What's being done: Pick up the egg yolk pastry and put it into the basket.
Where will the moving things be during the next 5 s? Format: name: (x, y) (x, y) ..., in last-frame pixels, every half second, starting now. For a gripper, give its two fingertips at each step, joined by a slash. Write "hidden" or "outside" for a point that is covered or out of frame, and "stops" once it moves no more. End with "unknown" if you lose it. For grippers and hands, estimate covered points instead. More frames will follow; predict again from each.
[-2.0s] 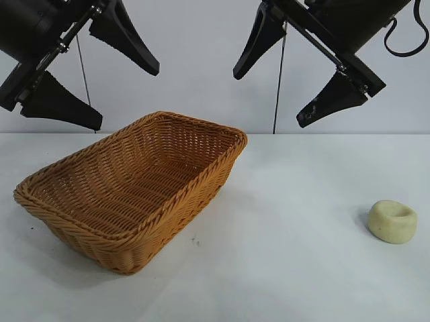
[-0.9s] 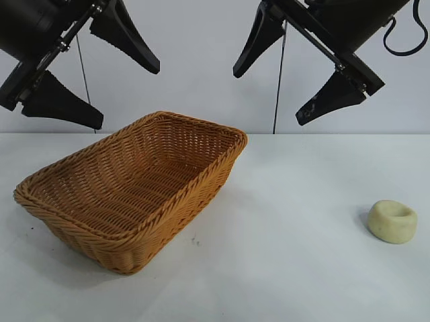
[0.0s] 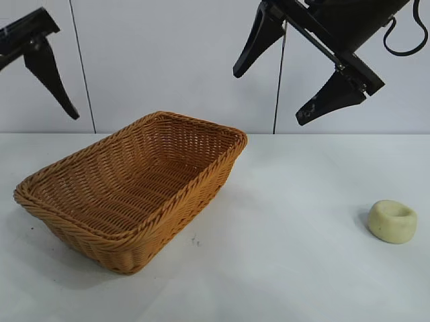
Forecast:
brown wicker basket: (133, 190) (133, 190) (133, 190) (133, 190) (133, 190) (133, 190) (133, 190) (133, 190) (134, 190) (142, 191) (150, 174)
robot's left gripper: (11, 160)/(66, 124) (6, 189)/(58, 148) (33, 226)/(84, 186) (22, 219)/(71, 181) (40, 235)/(83, 194) (54, 260)/(96, 221) (56, 271)/(97, 235) (77, 255)/(108, 226) (76, 256)/(101, 233) (74, 252)/(81, 245) (71, 206)/(78, 201)

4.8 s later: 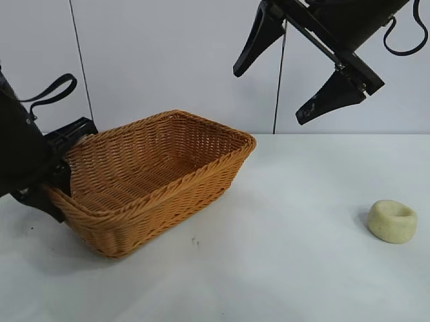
brown wicker basket: (142, 181) (168, 162) (177, 186) (185, 200) (187, 202) stops
robot's left gripper: (69, 226)/(76, 220) (74, 182)/(82, 178) (90, 180)/(98, 178) (102, 204)/(109, 202) (96, 211)/(120, 203) (83, 171)/(121, 161) (39, 116)/(80, 115) outside outside outside outside

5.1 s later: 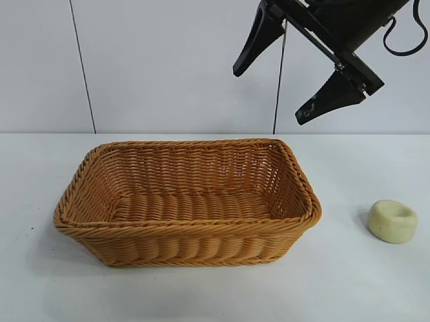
pale yellow egg yolk pastry: (392, 221) (392, 221) (392, 221) (392, 221) (392, 221) (392, 221) (392, 221) (393, 221) (393, 188) (387, 116) (299, 110)
robot's right gripper: (249, 90)/(288, 120) (249, 90)/(288, 119) (271, 70)/(313, 92) (372, 97)/(422, 105) (382, 138)/outside (369, 199)/(417, 203) (367, 218)/(413, 220) (377, 226)/(406, 227) (392, 199)/(394, 199) (390, 108)/(392, 108) (295, 113)/(296, 113)

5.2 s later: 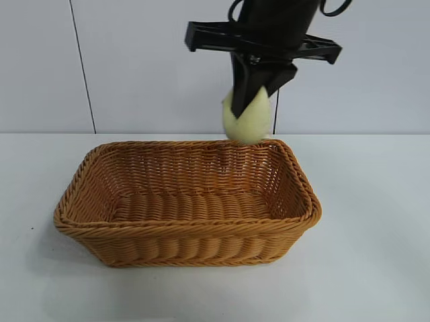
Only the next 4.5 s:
pale yellow egg yolk pastry: (247, 115) (193, 147) (179, 210) (179, 213) stops
robot's right gripper: (245, 119)/(246, 119) (170, 139)/(172, 139) (176, 209)/(177, 209) (157, 207)/(199, 200) (167, 125)/(212, 121) (245, 103)/(285, 102) (349, 94)/(390, 95) (374, 110)/(419, 110) outside outside

